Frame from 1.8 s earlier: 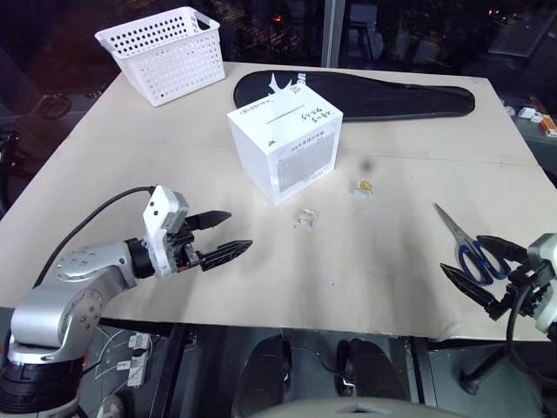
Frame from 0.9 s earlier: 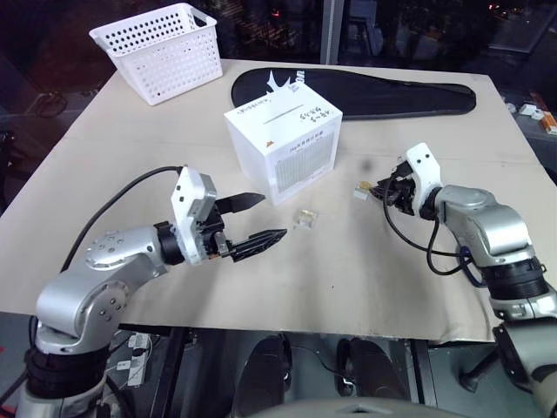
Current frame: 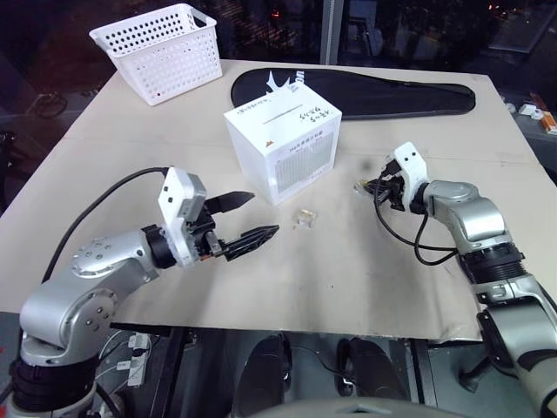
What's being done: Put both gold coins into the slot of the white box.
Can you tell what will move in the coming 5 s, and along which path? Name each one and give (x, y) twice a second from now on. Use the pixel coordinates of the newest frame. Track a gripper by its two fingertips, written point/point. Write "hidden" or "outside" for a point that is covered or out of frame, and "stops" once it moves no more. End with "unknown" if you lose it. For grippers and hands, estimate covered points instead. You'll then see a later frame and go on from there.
gold coin: (364, 185) (345, 195) (331, 202) (328, 205) (326, 209) (325, 213) (304, 152) (285, 110) (284, 105) (284, 106) hidden
left gripper: (255, 195)/(279, 226) (289, 190)/(302, 211) (315, 192)/(319, 204) (324, 201)/(325, 207) (324, 205)/(325, 212) (321, 210)/(322, 215) (300, 151)/(301, 154) (283, 110)/(284, 114) (281, 105)/(284, 109) (281, 107)/(284, 112) (276, 107)/(285, 118)
right gripper: (362, 186)/(366, 183) (344, 198)/(346, 193) (330, 206)/(332, 201) (325, 211)/(328, 204) (324, 216)/(327, 208) (321, 219)/(325, 211) (337, 218)/(355, 178) (373, 189)/(409, 141) (383, 187)/(425, 141) (383, 192)/(424, 146) (381, 194)/(422, 149)

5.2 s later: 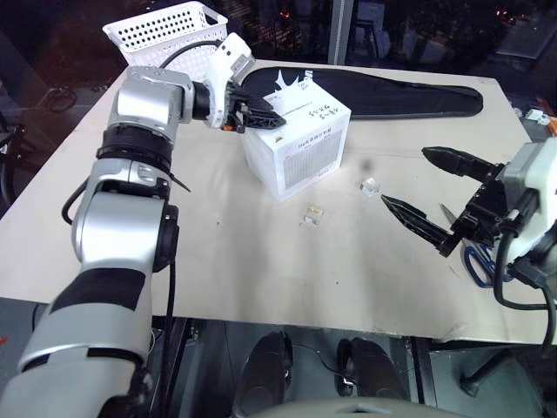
left gripper: (273, 107)/(286, 122) (264, 144)/(277, 165) (257, 193)/(266, 217) (246, 201)/(260, 238) (245, 204)/(259, 240) (246, 203)/(260, 240) (259, 194)/(272, 226) (269, 195)/(278, 220) (260, 202)/(270, 227) stops
right gripper: (380, 195)/(422, 150) (349, 203)/(379, 171) (309, 211)/(326, 197) (303, 210)/(309, 203) (306, 212)/(312, 203) (307, 211)/(310, 207) (312, 204)/(316, 198) (316, 211)/(322, 202) (308, 212)/(313, 206) (300, 215)/(310, 203) (303, 213)/(308, 206)

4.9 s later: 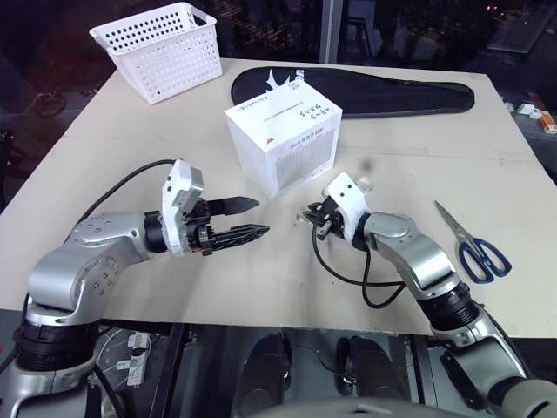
gold coin: (306, 211) (305, 210) (309, 193) (306, 207) (308, 207) (308, 209) (308, 215) (301, 194) (284, 136) (272, 92) (284, 110)
left gripper: (259, 202)/(270, 227) (260, 202)/(271, 227) (267, 199)/(274, 216) (298, 199)/(301, 211) (302, 200)/(303, 208) (304, 203)/(304, 210) (307, 208)/(307, 215) (302, 188)/(302, 195) (285, 130)/(286, 135) (273, 86)/(275, 90) (285, 104)/(287, 107)
right gripper: (303, 213)/(308, 206) (304, 212)/(306, 208) (307, 197)/(310, 192) (306, 211)/(308, 206) (307, 211)/(310, 206) (306, 214)/(310, 208) (304, 219)/(308, 213) (315, 221)/(323, 209) (343, 216)/(362, 190) (379, 208)/(409, 169) (390, 206)/(426, 165)

